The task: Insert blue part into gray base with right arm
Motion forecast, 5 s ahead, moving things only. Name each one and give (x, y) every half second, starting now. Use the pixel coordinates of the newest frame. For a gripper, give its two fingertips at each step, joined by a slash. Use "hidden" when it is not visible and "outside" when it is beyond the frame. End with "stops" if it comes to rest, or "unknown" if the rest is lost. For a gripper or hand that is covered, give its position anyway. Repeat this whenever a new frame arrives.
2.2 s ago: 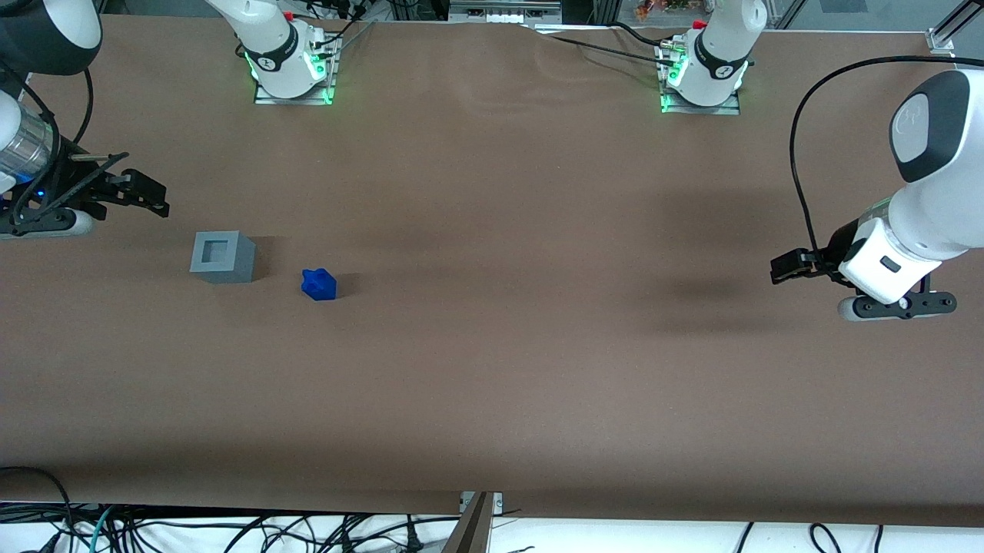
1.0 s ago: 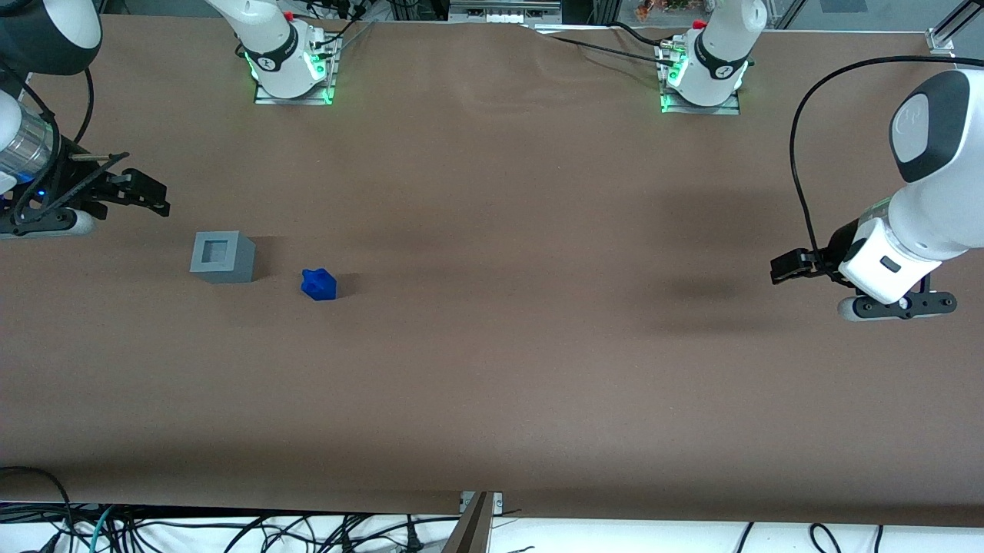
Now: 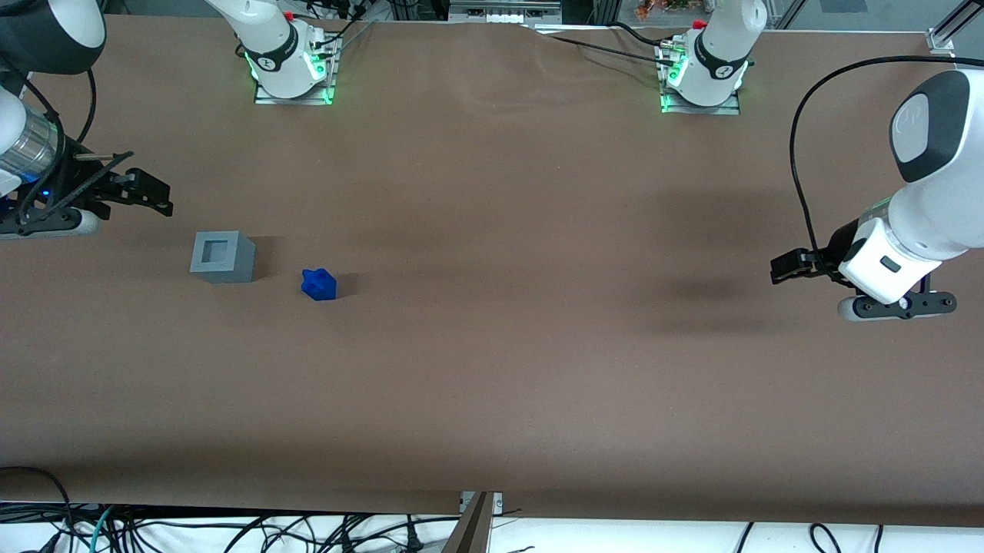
blue part: (318, 284) (318, 284) (318, 284) (318, 284) (318, 284) (314, 283) (303, 278) (292, 274) (231, 259) (197, 251) (204, 251)
gripper: (112, 215)/(168, 211) (124, 215)/(181, 210) (171, 221)/(224, 212) (245, 262)/(292, 259) (280, 279)/(322, 277) (294, 282)/(334, 279) (306, 283)/(328, 282) (291, 275)/(314, 274) (180, 246)/(205, 243) (183, 247)/(206, 245) (190, 247)/(213, 245)

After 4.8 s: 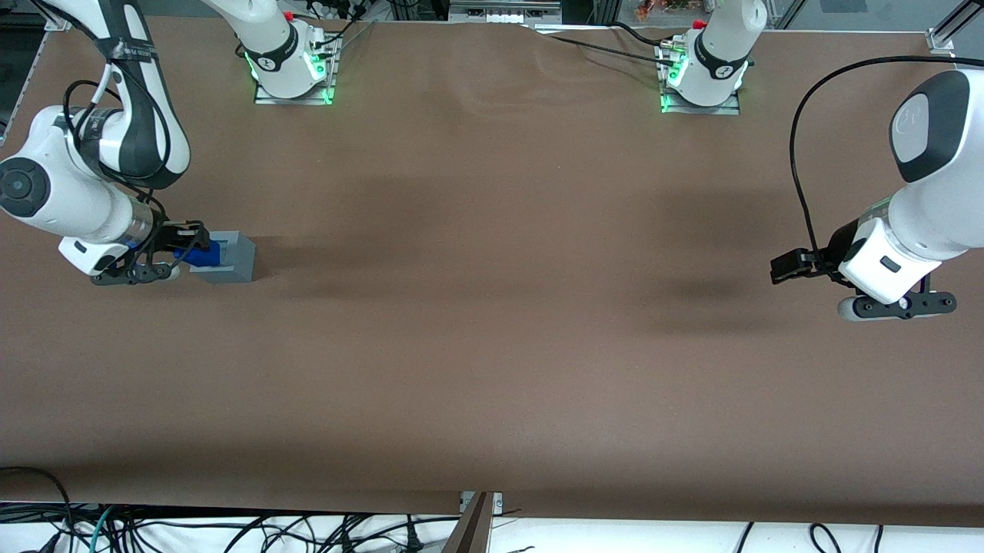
gripper: (183, 249)/(206, 247) (190, 244)/(213, 242) (189, 244)/(212, 241) (190, 243)/(213, 241) (190, 243)/(213, 241) (187, 244)/(211, 242) (188, 243)/(211, 242) (190, 244)/(213, 242) (192, 245)/(215, 244) (179, 245)/(220, 243) (139, 232)/(188, 228)

